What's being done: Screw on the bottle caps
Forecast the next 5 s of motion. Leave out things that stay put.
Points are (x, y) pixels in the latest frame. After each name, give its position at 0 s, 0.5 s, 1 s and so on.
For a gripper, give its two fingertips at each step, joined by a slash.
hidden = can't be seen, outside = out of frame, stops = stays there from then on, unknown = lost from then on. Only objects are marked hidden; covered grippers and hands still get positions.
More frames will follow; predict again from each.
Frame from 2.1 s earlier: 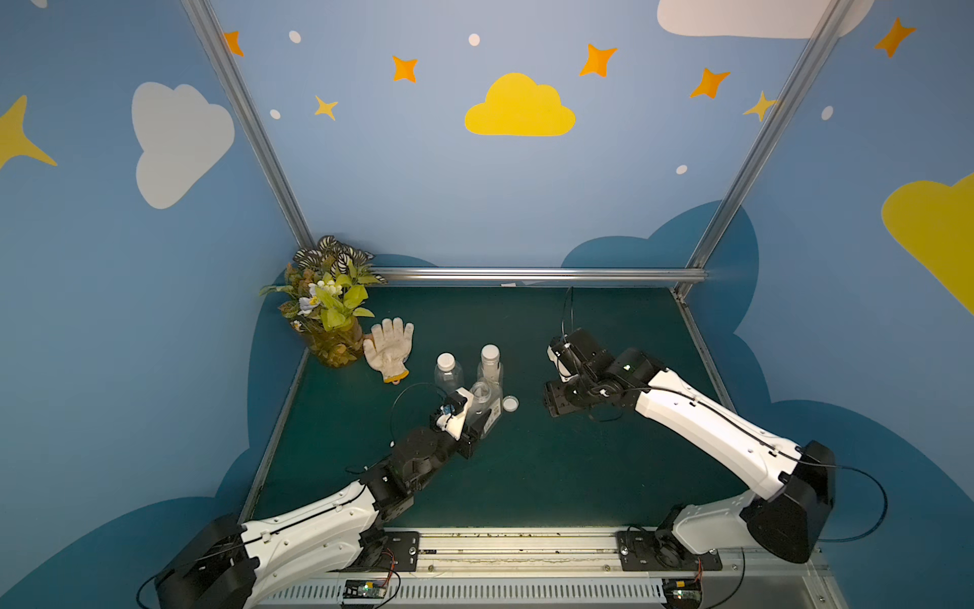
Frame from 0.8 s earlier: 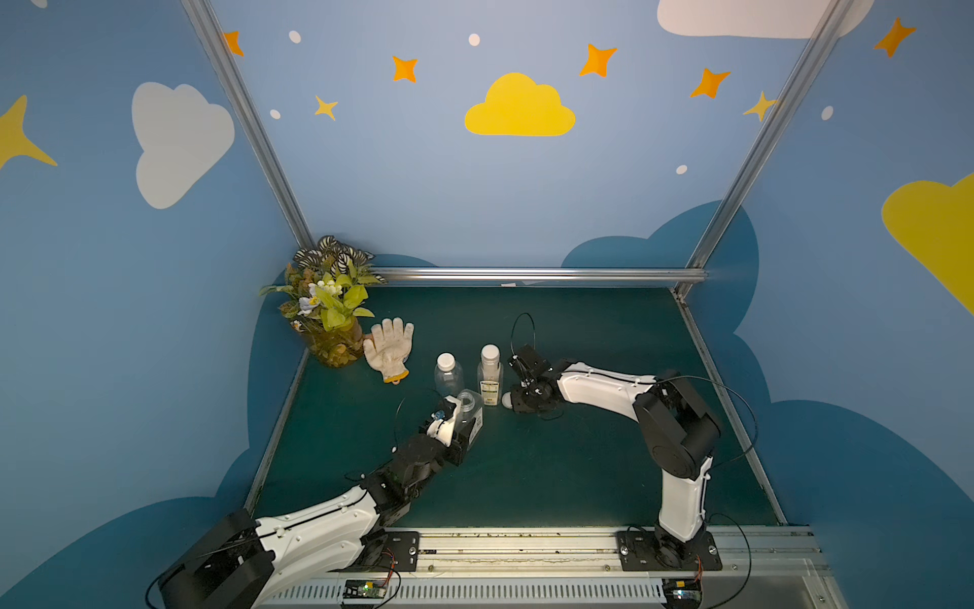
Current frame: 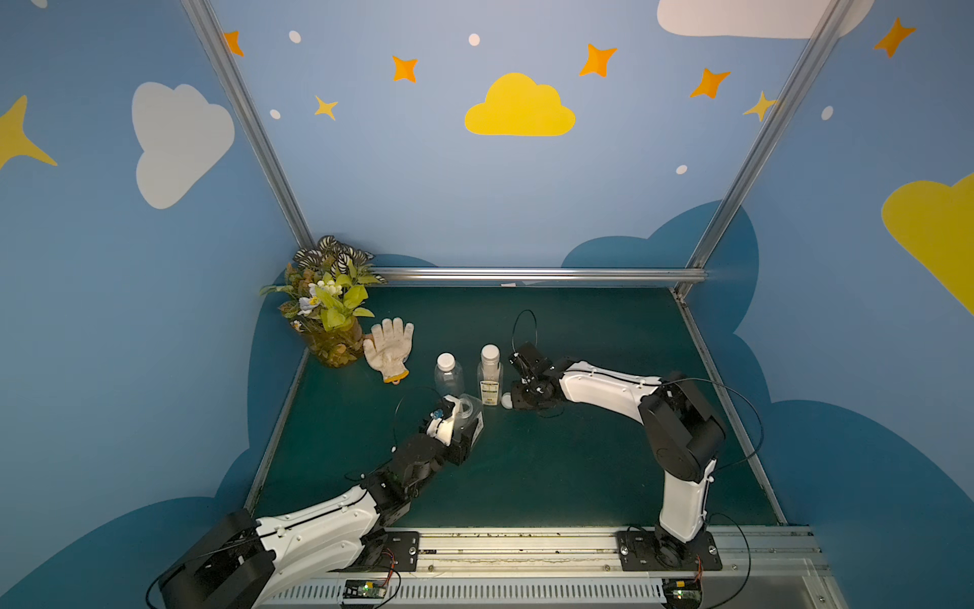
white bottle cap: (510, 400) (510, 400) (513, 400) (517, 402) (549, 407) (548, 435) (550, 443) (553, 451) (556, 453) (564, 454) (589, 463)
left gripper: (452, 413)/(481, 422) (447, 414)/(481, 423) (446, 411)/(478, 420) (444, 408)/(481, 417) (517, 402)/(525, 461) (551, 446)/(558, 457) (550, 447)/(557, 457) (548, 447)/(555, 458) (552, 447)/(555, 458) (563, 448)/(562, 458) (593, 457)/(584, 464)
right gripper: (511, 393)/(514, 408) (511, 393)/(514, 407) (510, 393)/(513, 407) (516, 394)/(519, 408) (555, 397)/(557, 410) (554, 428)/(555, 438) (555, 436)/(557, 446) (555, 443)/(559, 453) (562, 440)/(567, 450) (578, 429)/(583, 442) (617, 420)/(621, 436)

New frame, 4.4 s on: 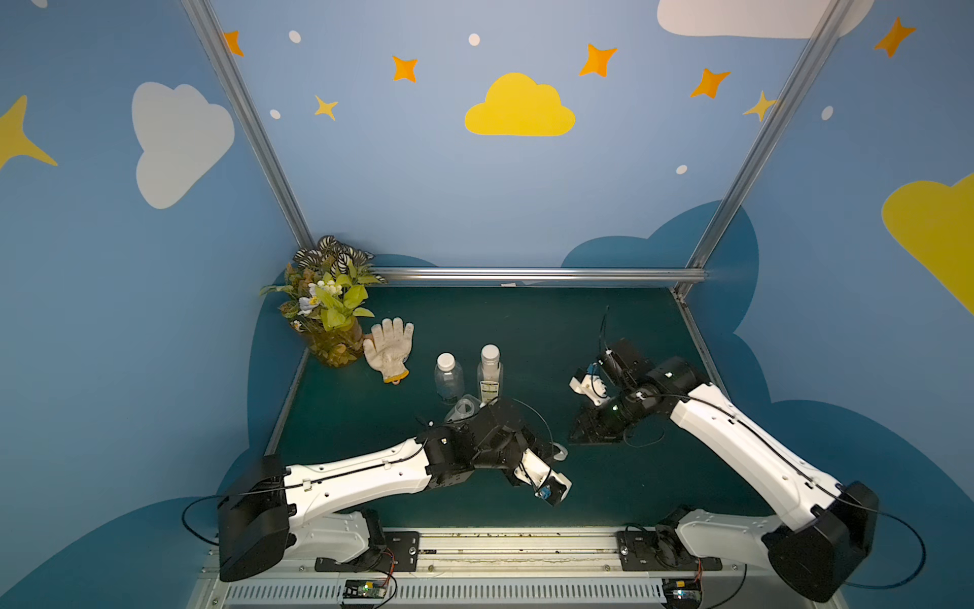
white bottle cap: (558, 452) (584, 461) (610, 470) (610, 480) (610, 480) (610, 480) (609, 478) (600, 470) (603, 433) stops
left gripper: (557, 446)/(557, 457) (587, 455)/(580, 463) (617, 464)/(603, 469) (614, 463)/(598, 465) (620, 471)/(603, 483) (619, 473)/(604, 485) (614, 470)/(601, 479) (603, 461)/(591, 469) (601, 425)/(595, 439) stops
right gripper: (571, 431)/(575, 443) (609, 422)/(613, 437) (648, 413)/(651, 431) (651, 419)/(655, 438) (644, 423)/(651, 441) (641, 423)/(649, 442) (640, 423)/(648, 443) (638, 424)/(645, 444) (618, 427)/(625, 442) (608, 425)/(614, 439) (608, 425)/(612, 438)

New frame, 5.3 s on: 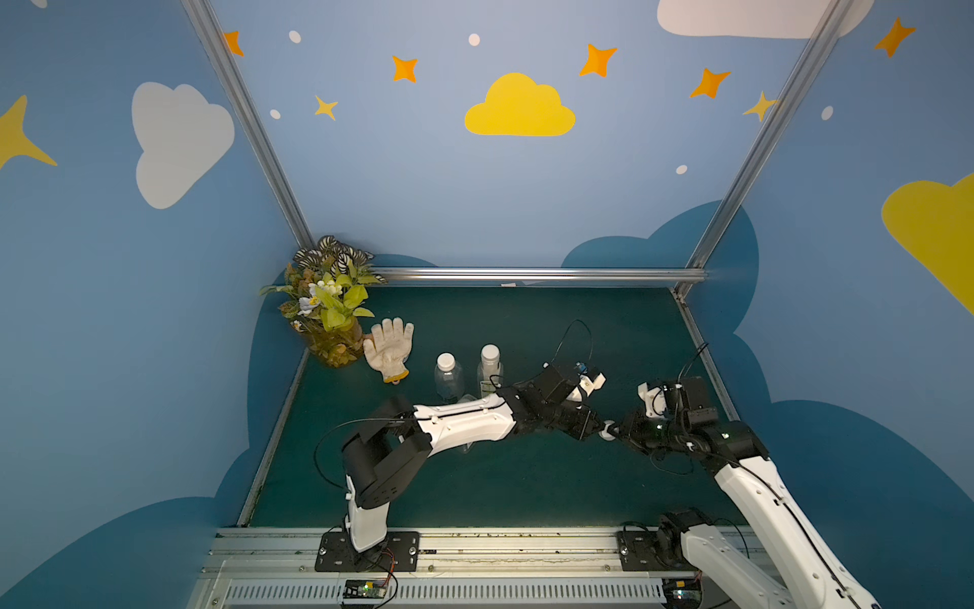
white bottle cap: (607, 431) (606, 428) (604, 425) (603, 422) hidden (569, 397) stops
left gripper: (604, 423)/(600, 437) (602, 420)/(598, 433) (600, 417)/(596, 430) (598, 414)/(594, 426) (582, 420)/(579, 432) (569, 405)/(571, 417) (566, 397)/(570, 408) stops
right gripper: (610, 425)/(613, 437) (611, 418)/(617, 432) (611, 411)/(621, 427) (612, 403)/(626, 422) (600, 401)/(608, 421) (588, 395)/(590, 420) (577, 386)/(576, 417) (572, 384)/(570, 414) (570, 386)/(569, 412) stops

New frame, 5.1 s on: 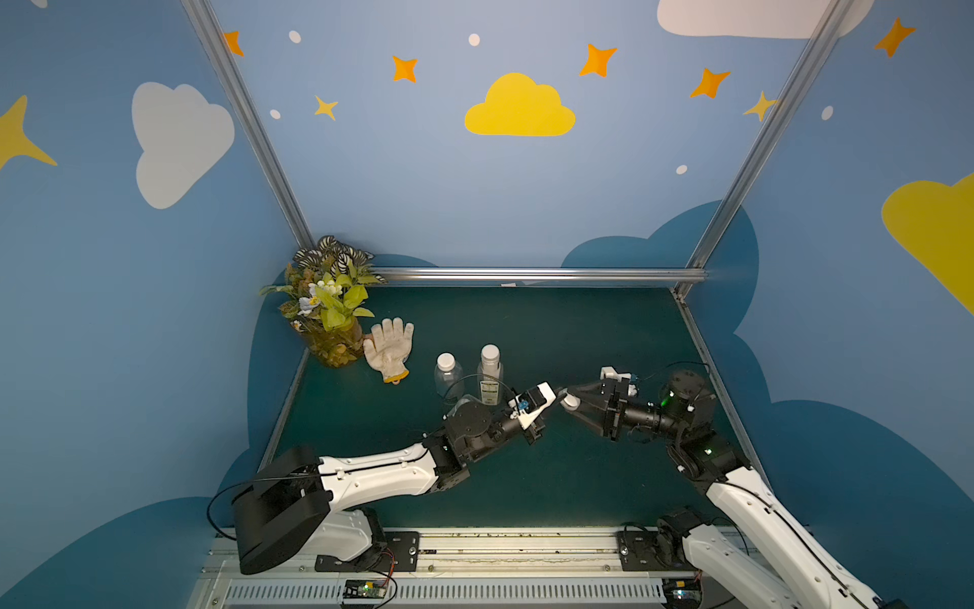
clear square plastic bottle: (464, 420) (464, 420) (464, 420) (464, 420) (464, 420) (464, 420) (464, 420) (465, 421) (469, 423) (482, 429) (497, 436)
white bottle cap: (571, 402) (571, 400) (572, 397) (574, 393) (572, 394) (571, 396) (568, 397) (566, 399) (562, 402) (551, 407) (537, 414)
left gripper: (565, 391)/(568, 407) (557, 385)/(570, 410) (513, 394)/(539, 417) (446, 414)/(485, 426) (446, 428)/(479, 442) (446, 422)/(481, 431) (446, 419)/(480, 430) (449, 417)/(480, 428) (454, 417)/(482, 428) (468, 420)/(494, 433) (484, 424)/(508, 440)
right gripper: (568, 391)/(568, 410) (567, 390)/(569, 408) (566, 388)/(571, 405) (566, 385)/(574, 400) (565, 387)/(572, 402) (562, 388)/(571, 403) (560, 390)/(568, 403) (558, 392)/(566, 405) (555, 394)/(562, 408) (544, 400)/(551, 414) (531, 407)/(539, 421)

